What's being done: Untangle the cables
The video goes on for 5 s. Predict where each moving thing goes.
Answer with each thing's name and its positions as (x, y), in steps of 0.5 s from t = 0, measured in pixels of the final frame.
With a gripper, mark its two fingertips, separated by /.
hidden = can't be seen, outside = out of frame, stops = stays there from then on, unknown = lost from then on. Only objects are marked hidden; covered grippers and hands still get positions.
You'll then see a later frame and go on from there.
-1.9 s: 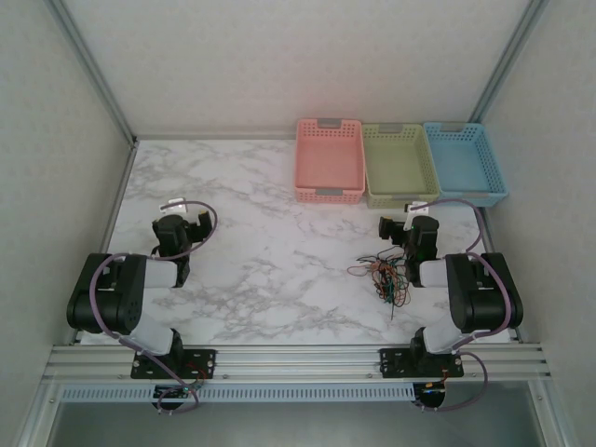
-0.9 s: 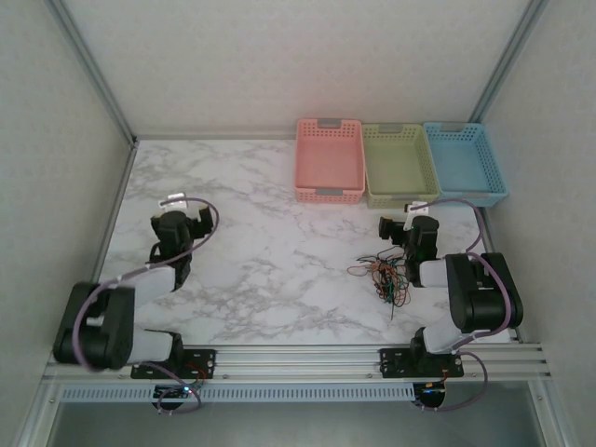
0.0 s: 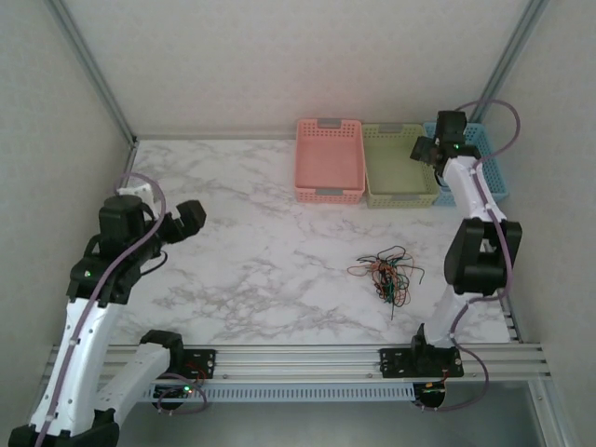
pink plastic basket: (330, 160) (330, 160) (330, 160) (328, 160) (303, 161) (279, 162) (258, 162) (255, 162) stops
green plastic basket: (399, 165) (399, 165) (399, 165) (397, 165) (373, 164) (348, 163) (328, 162) (325, 163) stops
blue plastic basket: (464, 164) (464, 164) (464, 164) (462, 164) (438, 163) (414, 162) (394, 161) (391, 162) stops
tangled multicolored cable bundle: (388, 276) (388, 276) (388, 276) (388, 276) (388, 276) (388, 276) (388, 276) (388, 276) (388, 276) (384, 275) (375, 272)
thin orange cable: (386, 276) (386, 276) (386, 276) (386, 276) (386, 276) (386, 276) (386, 276) (386, 276) (386, 276) (382, 275) (371, 272)
robot's left gripper: (158, 219)/(192, 206) (155, 247)/(190, 237) stops
robot's right gripper: (435, 143)/(461, 158) (431, 144)/(451, 153) (434, 151)/(448, 156) (437, 158)/(441, 159) (424, 155)/(426, 156) (382, 154)/(384, 154) (365, 151)/(367, 151) (353, 149)/(365, 152) (369, 140)/(385, 144) (393, 244)/(410, 252) (388, 268)/(402, 275)

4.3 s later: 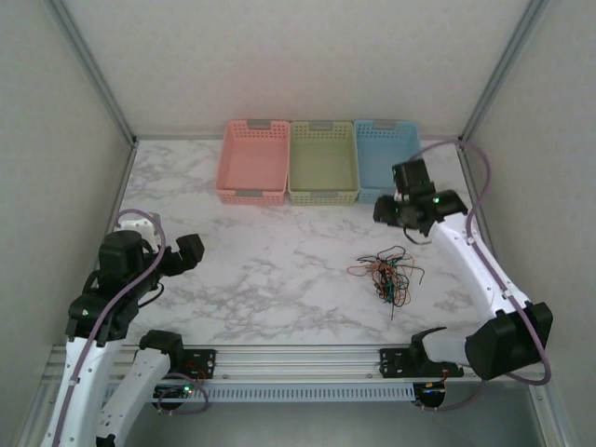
tangled multicolored cable bundle: (388, 276) (379, 273) (369, 270) (348, 265) (309, 257) (291, 253) stops
thin orange cable: (386, 276) (376, 273) (365, 270) (344, 266) (306, 259) (288, 256) stops
robot's left gripper: (156, 247)/(191, 237) (155, 247)/(190, 237) (155, 247)/(190, 237) (155, 247)/(190, 237) (155, 247)/(190, 237) (166, 245)/(200, 236) (221, 239)/(248, 232) (243, 248)/(267, 248) (246, 242)/(265, 244) (259, 237)/(269, 239) (259, 251)/(265, 251)
robot's right gripper: (390, 204)/(407, 210) (391, 257)/(407, 265) (387, 270)/(397, 275) (314, 247)/(323, 249) (281, 244)/(295, 246) (295, 205)/(319, 207) (329, 219)/(349, 221) (316, 221)/(332, 222) (316, 225)/(331, 225) stops

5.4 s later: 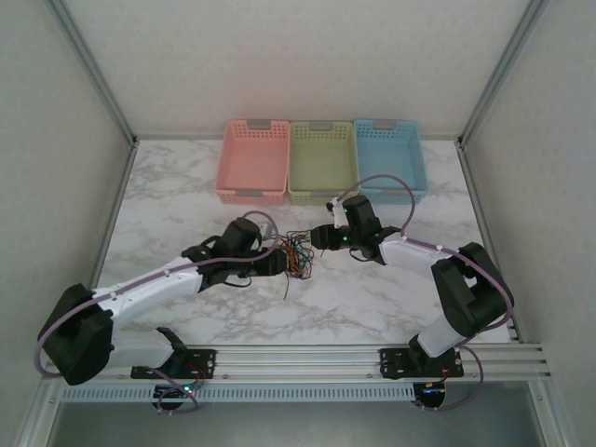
robot's left gripper: (271, 259)/(284, 258) (290, 258)/(302, 257) (293, 259)/(304, 257) (296, 251)/(308, 256) (298, 256)/(308, 267) (297, 255)/(306, 266) (296, 257)/(305, 268) (297, 260)/(306, 272) (295, 261)/(303, 271) (297, 245)/(297, 245) (279, 213)/(279, 213)
robot's right gripper: (316, 226)/(329, 227) (317, 226)/(329, 227) (317, 225)/(329, 226) (317, 225)/(330, 226) (331, 219)/(344, 221) (340, 217)/(353, 220) stops

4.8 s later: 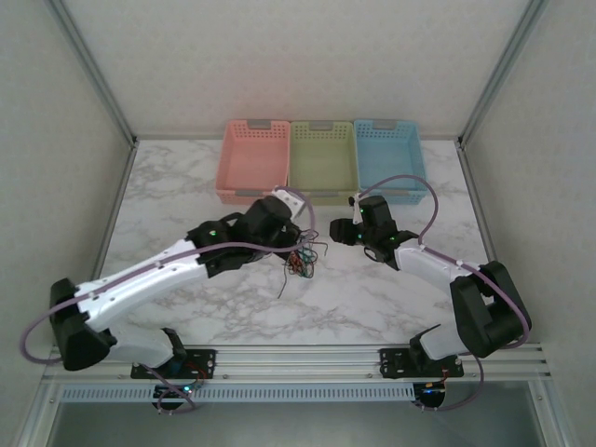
tangled multicolored cable bundle: (300, 255) (291, 253) (279, 266) (280, 264) (283, 254) (292, 247) (310, 243) (319, 240) stops
thin orange cable: (295, 257) (285, 249) (271, 263) (272, 260) (270, 247) (261, 236) (240, 227) (212, 213) (201, 194) (166, 178) (175, 192)
robot's left gripper: (289, 222)/(290, 222) (274, 212)/(275, 212) (273, 223)/(273, 223) (280, 224)/(280, 224) (264, 223)/(264, 223) (222, 221)/(222, 221) (166, 203)/(166, 203) (141, 205)/(141, 205) (113, 181)/(113, 181) (68, 132)/(68, 132) (146, 143)/(146, 143)
robot's right gripper: (339, 217)/(354, 220) (337, 217)/(351, 220) (301, 232)/(312, 229) (283, 242)/(293, 239) (295, 237)/(295, 237) (302, 233)/(302, 233) (348, 227)/(349, 227) (360, 224)/(360, 224) (364, 226)/(364, 226) stops

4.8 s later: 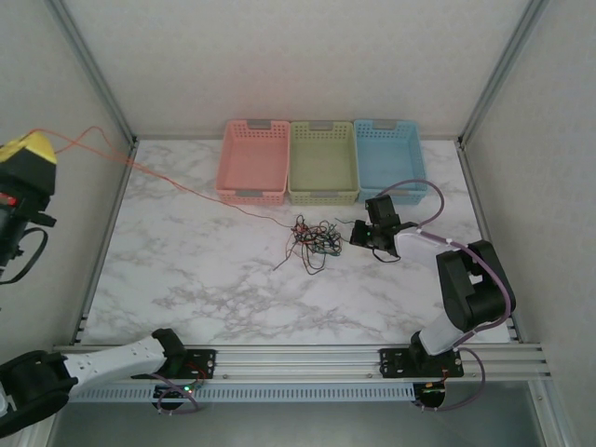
thin orange cable: (145, 171) (208, 216) (262, 254) (251, 242) (237, 232) (224, 232) (227, 232) (243, 226) (260, 219) (264, 197) (253, 164)
robot's left gripper: (37, 136)/(38, 136) (237, 202)/(237, 202) (238, 232)/(238, 232) (231, 223)/(231, 223) (191, 200)/(191, 200) (165, 194)/(165, 194) (164, 196)/(164, 196) (184, 208)/(185, 208) (219, 219)/(223, 220) (241, 162)/(243, 162) (238, 129)/(238, 128)
robot's right gripper: (364, 228)/(364, 228) (364, 228)/(364, 228) (360, 223)/(367, 226) (348, 208)/(364, 210) (294, 210)/(310, 202) (278, 219)/(289, 204) (288, 223)/(295, 212) (285, 186)/(286, 186) (296, 155)/(296, 155) (284, 153)/(284, 153) (262, 113)/(263, 113)

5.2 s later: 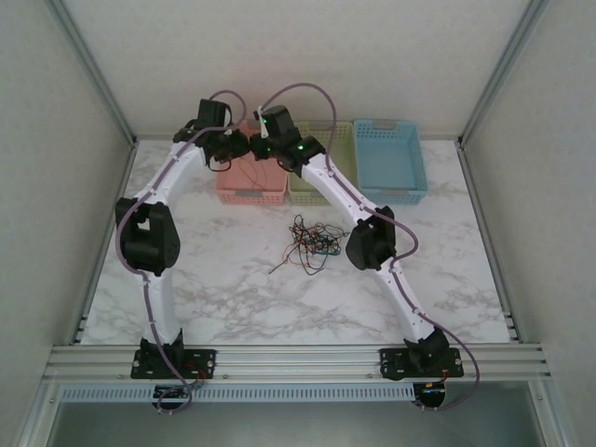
robot's left gripper: (240, 148)/(245, 145) (230, 154)/(245, 147) (219, 159)/(234, 151) (220, 222)/(236, 218) (235, 253)/(250, 249) (243, 253)/(259, 250) (238, 252)/(254, 250) stops
robot's right gripper: (259, 132)/(264, 132) (264, 136)/(279, 137) (297, 142)/(311, 144) (328, 205)/(341, 205) (348, 222)/(360, 224) (355, 225)/(367, 224) (351, 219)/(363, 211) (350, 226)/(358, 216) (344, 232)/(351, 222) (341, 229)/(347, 224) (342, 224)/(342, 223)

